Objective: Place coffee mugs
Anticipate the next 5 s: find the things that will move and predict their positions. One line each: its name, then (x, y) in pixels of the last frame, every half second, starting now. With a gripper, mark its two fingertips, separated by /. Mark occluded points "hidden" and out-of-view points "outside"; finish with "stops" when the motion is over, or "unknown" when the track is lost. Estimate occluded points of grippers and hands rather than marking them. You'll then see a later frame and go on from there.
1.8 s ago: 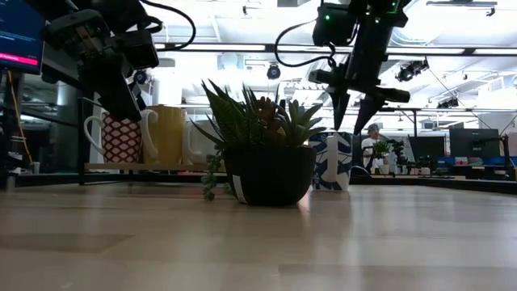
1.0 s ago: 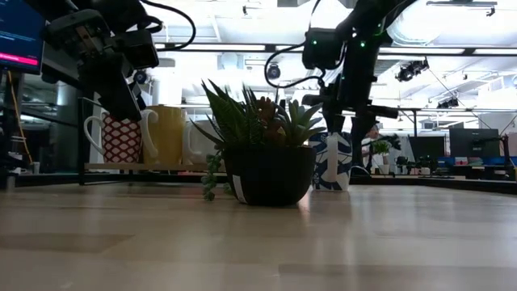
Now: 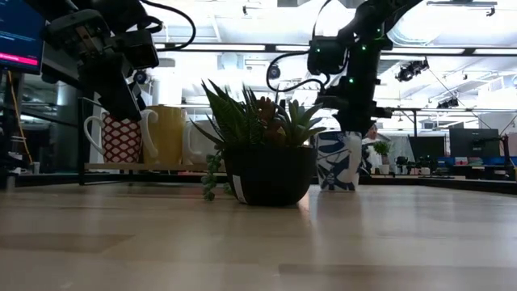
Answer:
blue and white floral mug: (338, 161) (354, 161) (369, 161) (373, 161) (373, 161) (372, 161) (370, 162) stops
robot's right gripper: (351, 153)/(351, 154) (348, 146)/(348, 146) (348, 145)/(348, 145) (352, 146)/(351, 146) (352, 146)/(350, 145) (348, 145)/(345, 145) (354, 151)/(344, 148) (352, 148)/(343, 145) (355, 147)/(346, 143) (350, 142)/(341, 137) (349, 121)/(341, 117)

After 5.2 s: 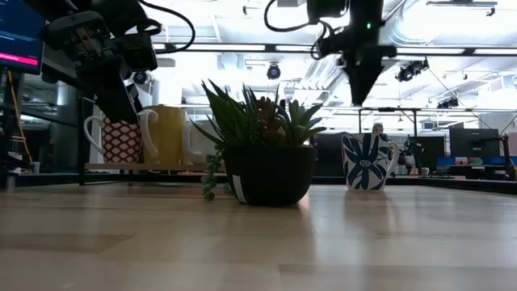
blue and white floral mug: (367, 162) (367, 162) (367, 162) (367, 162) (367, 162) (367, 162) (367, 162) (371, 162) (359, 139) (335, 101) (308, 83)
robot's right gripper: (358, 106)/(354, 105) (413, 67)/(414, 70) (422, 106)/(426, 109) (378, 102)/(381, 109) (364, 106)/(369, 113) (352, 126)/(358, 130) (351, 138)/(357, 140) (348, 153)/(353, 154) (350, 153)/(351, 154) (337, 114)/(337, 114) (293, 67)/(293, 67)

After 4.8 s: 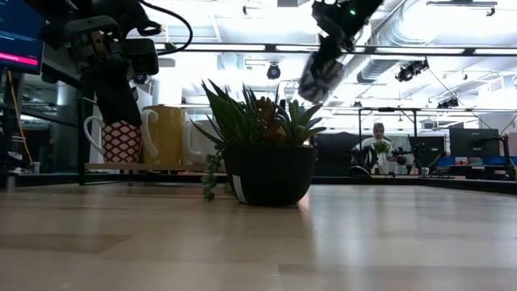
blue and white floral mug: (321, 78) (290, 91) (259, 103) (255, 110) (261, 115) (263, 120) (266, 122) (270, 123) (274, 125) stops
red patterned mug: (118, 138) (118, 138) (118, 138) (118, 138) (118, 138) (118, 138) (119, 138) (123, 138) (128, 138) (132, 138) (132, 138)
yellow mug: (162, 135) (162, 135) (162, 135) (162, 135) (162, 135) (162, 135) (164, 135) (167, 135) (171, 135) stops
white mug: (206, 142) (206, 142) (206, 142) (206, 142) (206, 142) (206, 142) (207, 142) (211, 142) (215, 142) stops
wooden shelf with black frame: (190, 160) (190, 160) (190, 160) (190, 160) (190, 160) (190, 160) (191, 160) (195, 160) (198, 160) stops
robot's right gripper: (313, 72)/(313, 72) (266, 72)/(266, 72) (247, 96)/(247, 96) (248, 104)/(248, 104) (255, 111)/(255, 111) (254, 116)/(254, 116) (257, 118)/(257, 118) (261, 119)/(261, 119) (269, 122)/(269, 122) stops

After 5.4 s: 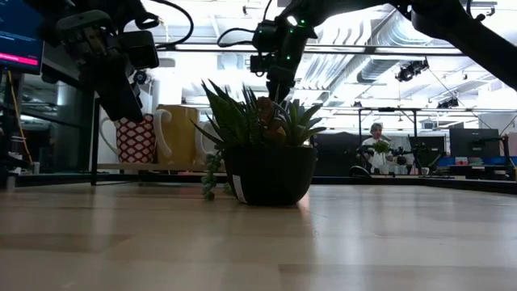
blue and white floral mug: (277, 124) (277, 128) (276, 132) (275, 134) stops
robot's right gripper: (269, 114)/(269, 114) (264, 121)/(264, 121) (266, 122)/(266, 122) (267, 125)/(267, 125) (267, 125)/(267, 125) (266, 125)/(266, 125) (267, 131)/(267, 131) stops

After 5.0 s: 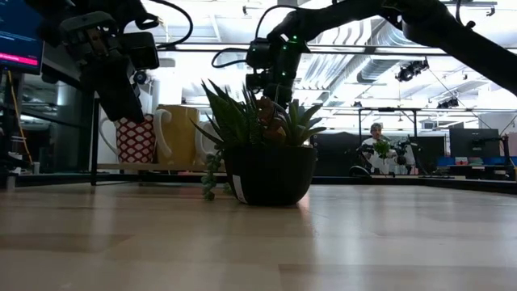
robot's left gripper: (143, 104)/(141, 98) (143, 104)/(141, 98) (143, 104)/(141, 98) (142, 105)/(140, 99) (142, 105)/(140, 99) (142, 105)/(140, 99) (142, 105)/(140, 99) (147, 102)/(145, 95) (152, 96)/(151, 90) stops
robot's right gripper: (268, 131)/(268, 131) (267, 131)/(267, 131) (264, 129)/(265, 129) (266, 127)/(266, 128) (263, 127)/(263, 126) (263, 110)/(264, 110) (287, 72)/(287, 73) (297, 62)/(297, 64) (322, 26)/(322, 30) (367, 34)/(367, 38) (370, 92)/(371, 98)

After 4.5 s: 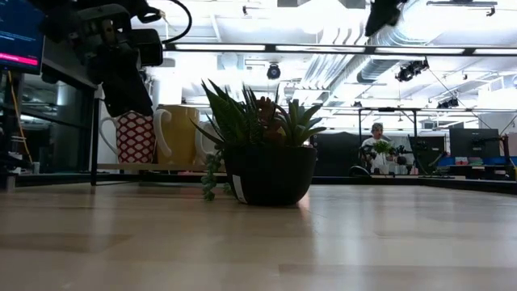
robot's left gripper: (152, 96)/(151, 90) (152, 96)/(151, 90) (163, 85)/(162, 78) (113, 72)/(110, 63) (105, 58)/(102, 50) (108, 61)/(106, 53) (108, 61)/(106, 53) (109, 62)/(107, 54) stops
robot's right gripper: (366, 31)/(366, 35) (371, 89)/(372, 95) (351, 113)/(351, 118) (342, 97)/(342, 103) (335, 82)/(336, 94) (298, 34)/(299, 48) (258, 63)/(262, 70) (235, 85)/(237, 90) (221, 82)/(221, 89) (213, 96)/(214, 101) (213, 101)/(213, 104)

